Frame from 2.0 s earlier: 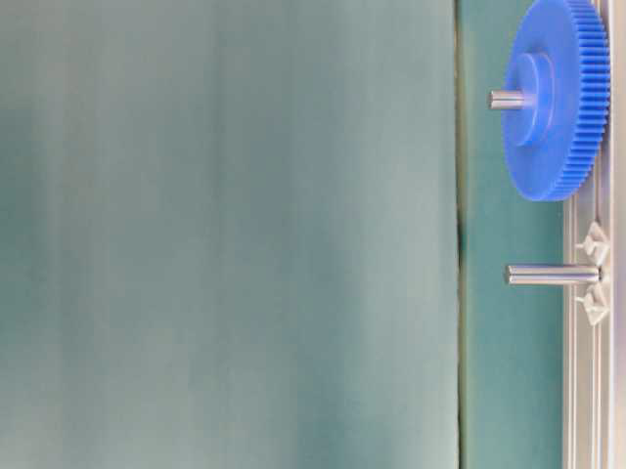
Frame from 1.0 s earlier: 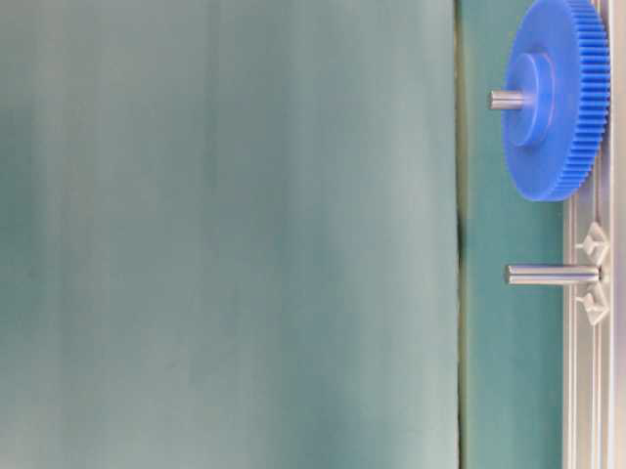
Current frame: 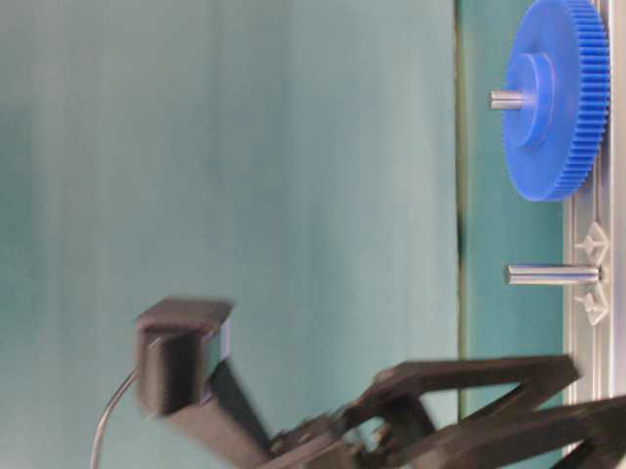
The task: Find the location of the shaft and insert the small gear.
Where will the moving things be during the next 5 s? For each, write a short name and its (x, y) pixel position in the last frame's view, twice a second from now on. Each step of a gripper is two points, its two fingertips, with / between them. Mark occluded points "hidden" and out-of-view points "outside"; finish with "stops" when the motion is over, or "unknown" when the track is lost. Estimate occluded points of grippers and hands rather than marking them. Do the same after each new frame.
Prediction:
small blue gear: hidden hidden hidden hidden (624, 339) (472, 299) (478, 272) (509, 259) (506, 259) (504, 263) (504, 274)
black robot gripper: (577, 369)/(624, 412) outside outside outside (622, 337)/(624, 376) (445, 297)/(470, 323) (447, 268)/(476, 289) (478, 254)/(507, 273) (476, 255)/(504, 273) (474, 260)/(502, 278) (474, 271)/(503, 290)

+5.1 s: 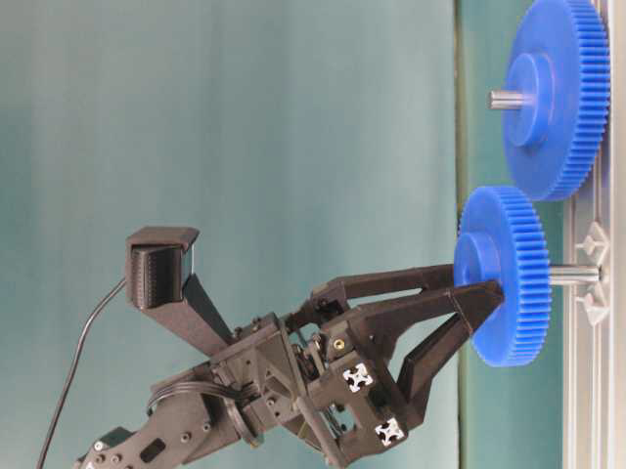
small blue gear: (504, 277) (509, 276) (509, 276) (545, 275) (552, 275) stops
black robot gripper: (474, 274)/(503, 292) (479, 272)/(507, 290) (479, 272)/(506, 291) (479, 318)/(519, 342) (435, 356)/(468, 383) (380, 391)/(402, 422) (349, 408)/(362, 441) (333, 413)/(340, 447) (318, 418)/(318, 452) (321, 423)/(322, 458) (329, 427)/(331, 463)

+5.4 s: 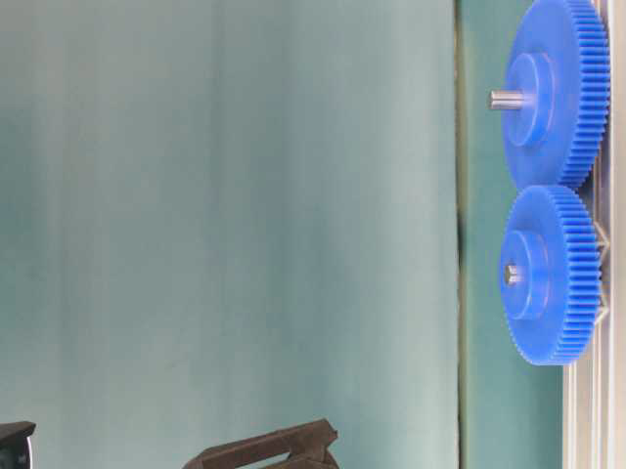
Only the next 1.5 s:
black robot gripper: (335, 431)/(338, 467) (340, 434)/(344, 467) (346, 438)/(351, 467) (357, 447)/(366, 467)

